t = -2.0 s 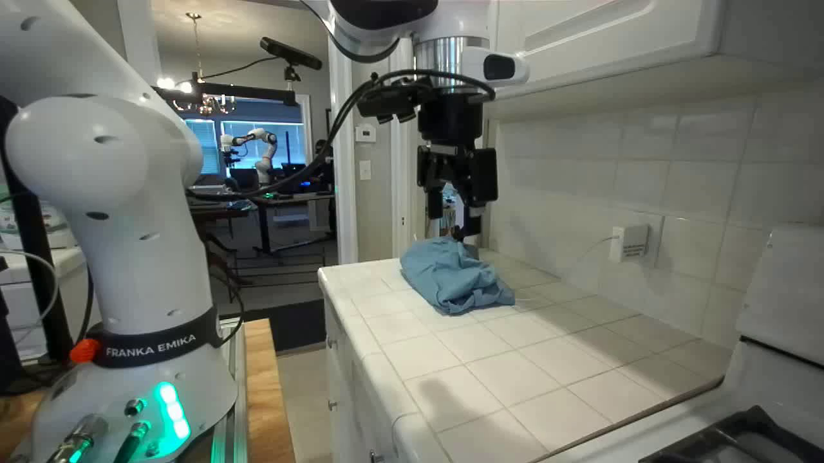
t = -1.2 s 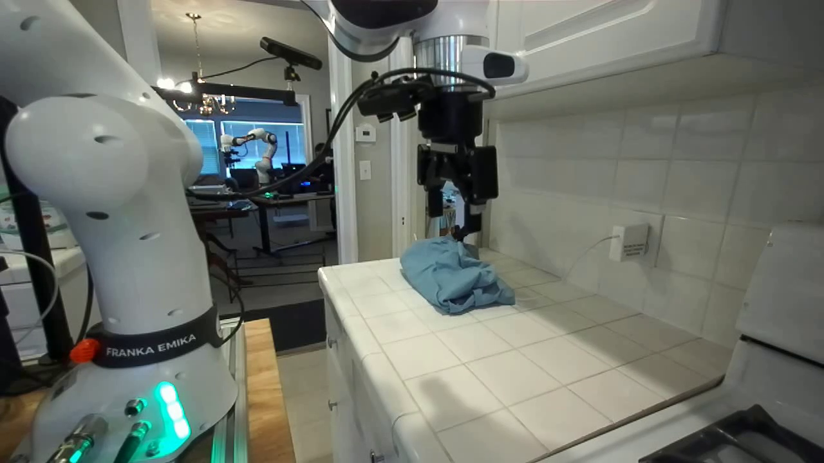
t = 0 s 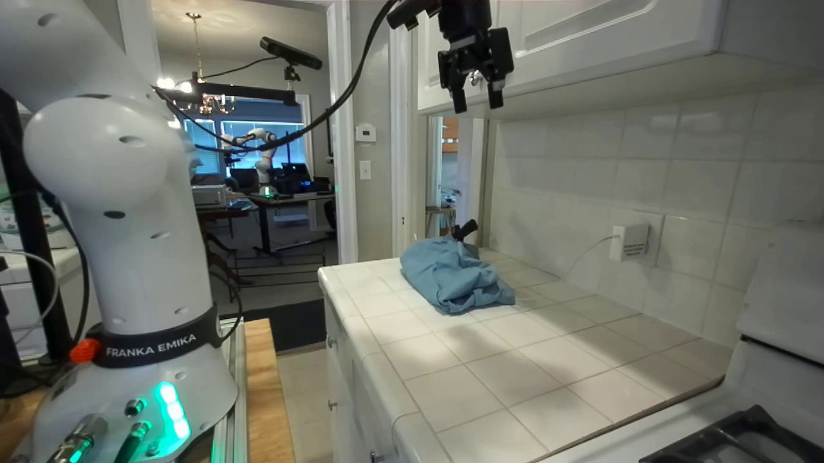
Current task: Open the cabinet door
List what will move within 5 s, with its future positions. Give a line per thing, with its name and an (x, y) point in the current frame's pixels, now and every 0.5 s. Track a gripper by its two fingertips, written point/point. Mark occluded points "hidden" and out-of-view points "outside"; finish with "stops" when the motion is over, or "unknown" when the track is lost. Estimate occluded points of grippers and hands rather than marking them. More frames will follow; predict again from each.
gripper: (497, 108)/(464, 113) (485, 79)/(458, 87) (497, 64)/(470, 73) (505, 69)/(477, 77) (499, 75)/(472, 83) (507, 66)/(482, 76) (506, 72)/(494, 76) (507, 72)/(496, 76) (504, 72)/(493, 75) (494, 71)/(483, 73) (478, 68)/(466, 70)

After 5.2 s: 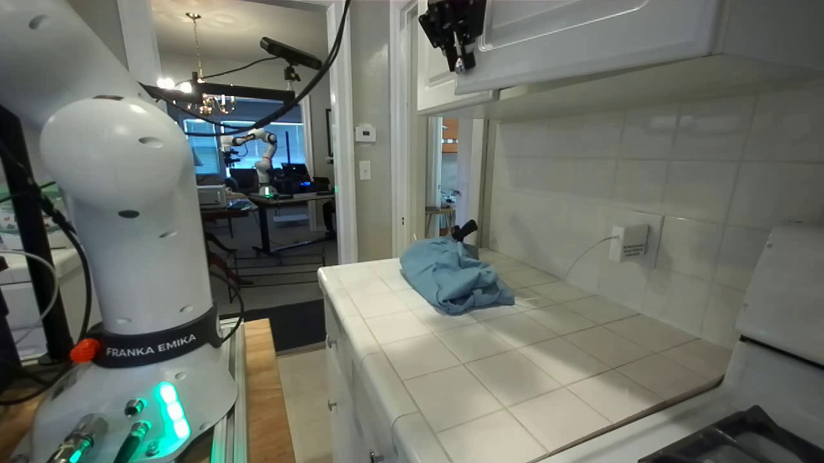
white cabinet door with knob: (575, 37) (562, 36) (555, 36) (550, 35) (545, 34) (542, 33) (541, 32) (542, 33) (543, 33) (539, 31) (537, 29)
gripper: (471, 67)/(458, 69) (450, 61)/(435, 64) (438, 56)/(421, 58) (428, 51)/(409, 51) (420, 45)/(399, 44) (414, 38)/(392, 36) (389, 15)/(344, 6) outside outside outside outside

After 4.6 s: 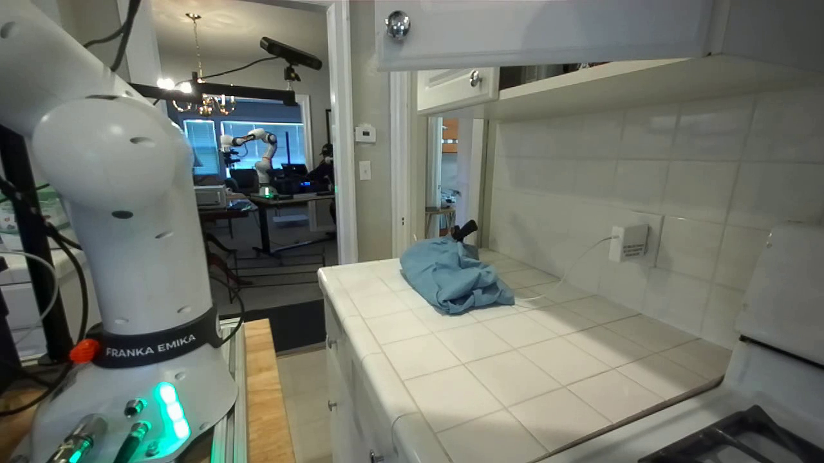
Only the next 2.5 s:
white cabinet door with knob: (538, 31) (537, 28) (536, 28) (574, 26) (625, 22) (673, 19)

